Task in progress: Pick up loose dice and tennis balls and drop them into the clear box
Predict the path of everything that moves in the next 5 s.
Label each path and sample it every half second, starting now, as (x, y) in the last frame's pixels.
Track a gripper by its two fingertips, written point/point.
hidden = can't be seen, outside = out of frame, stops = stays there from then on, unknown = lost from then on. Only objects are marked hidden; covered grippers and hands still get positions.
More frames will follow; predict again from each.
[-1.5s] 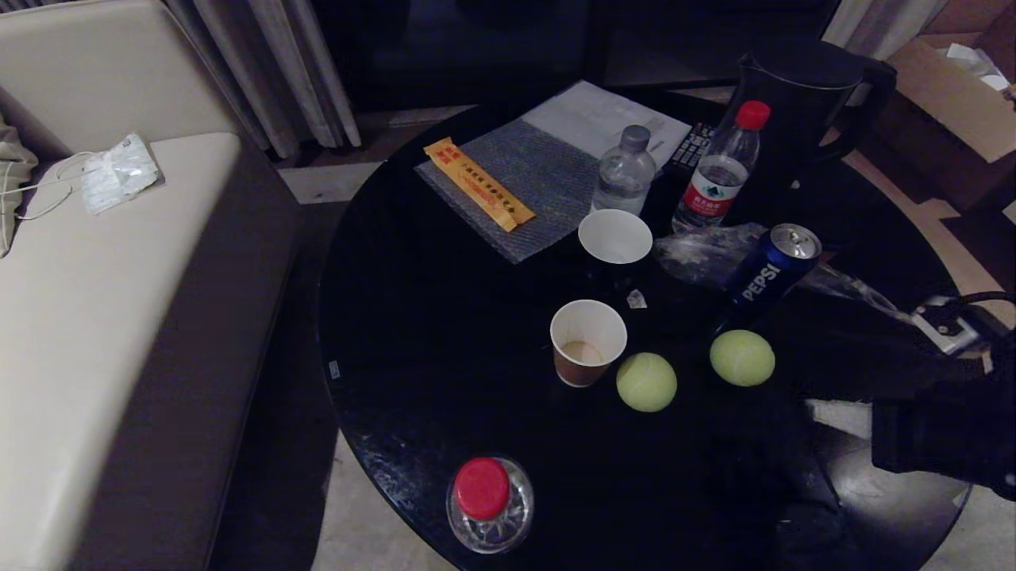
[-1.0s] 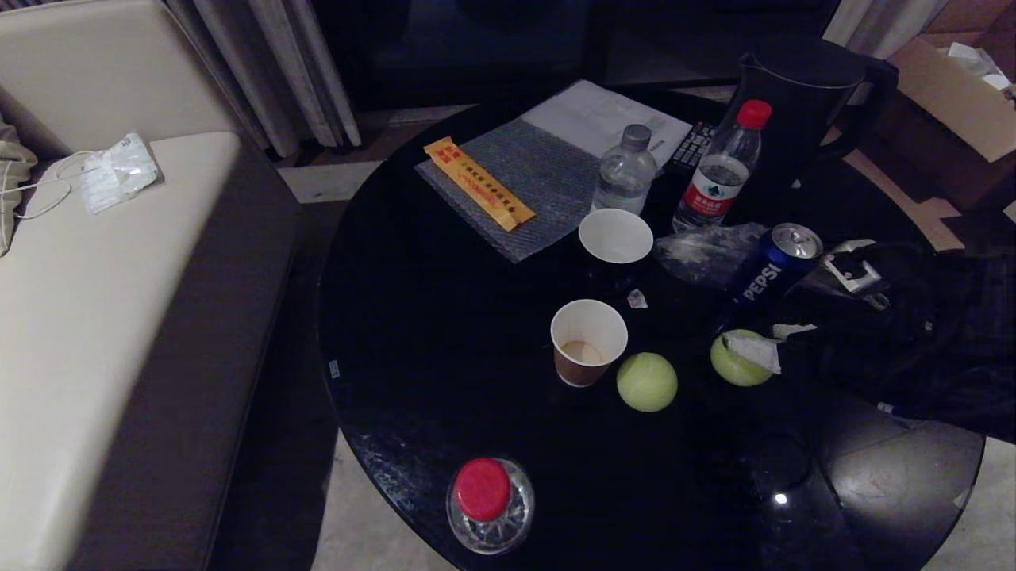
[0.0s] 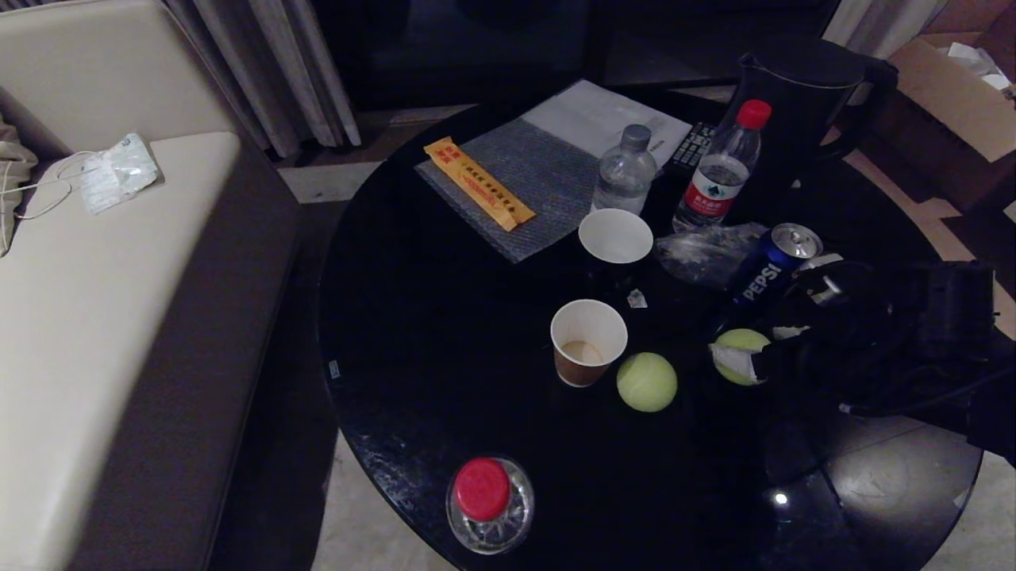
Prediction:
yellow-green tennis ball: (741, 357) (751, 356) (760, 356) (781, 364) (907, 464) hidden hidden hidden hidden hidden hidden
robot's right gripper: (715, 350)/(776, 329) (711, 354)/(773, 333) (723, 352)/(761, 339) (743, 353)/(782, 341) (838, 433)/(886, 417) outside outside outside stops

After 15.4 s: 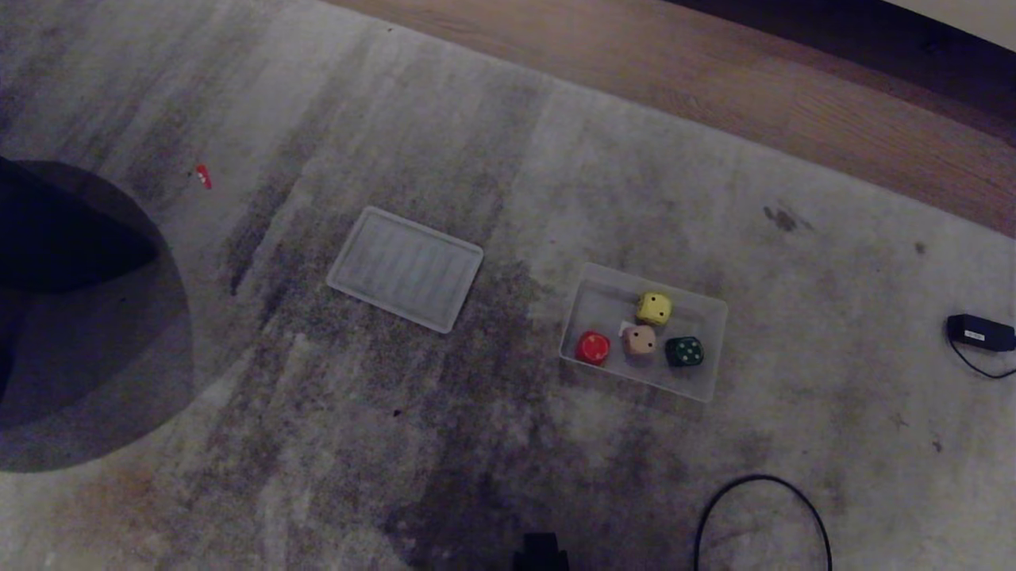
yellow-green tennis ball: hidden hidden hidden hidden hidden hidden hidden (737, 301) (669, 263) (624, 246) (618, 246)
robot's right gripper: outside outside outside outside outside (1005, 490)/outside (832, 329)/(872, 352) (705, 277)/(732, 298) (683, 247)/(719, 277) (693, 217)/(728, 259) (760, 319)/(789, 337)

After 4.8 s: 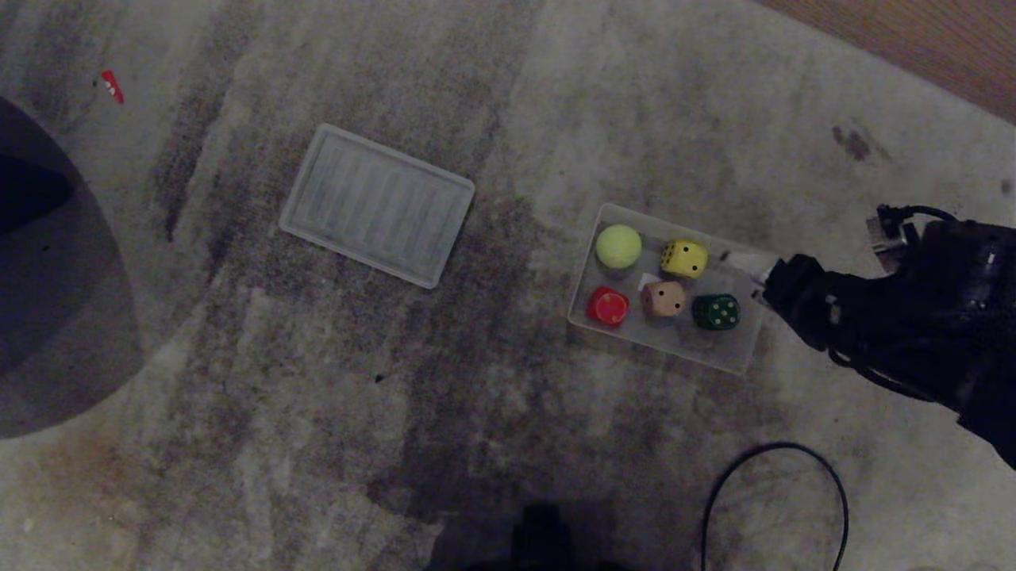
yellow-green tennis ball: (618, 246) (618, 246) (618, 246) (618, 246) (618, 246) (618, 246) (618, 246) (611, 265) (603, 286) (595, 308) (591, 329)
robot's right gripper: (727, 258)/(762, 291) (843, 409)/(844, 409) (984, 534)/(985, 535) outside outside stops

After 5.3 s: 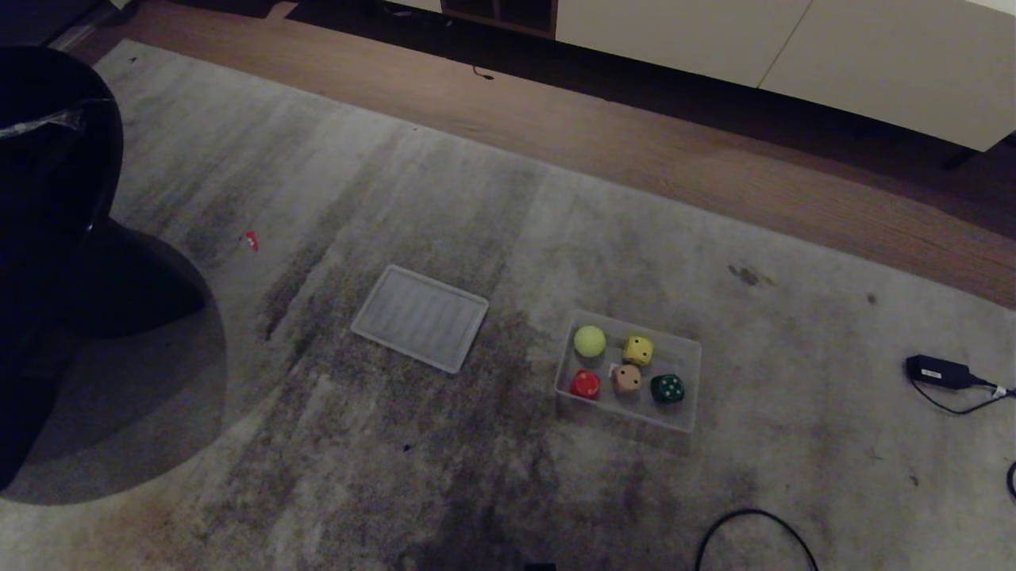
yellow-green tennis ball: (589, 341) (586, 363) (584, 385) (581, 408) (580, 431) (581, 454) (603, 460) (624, 466) hidden hidden hidden

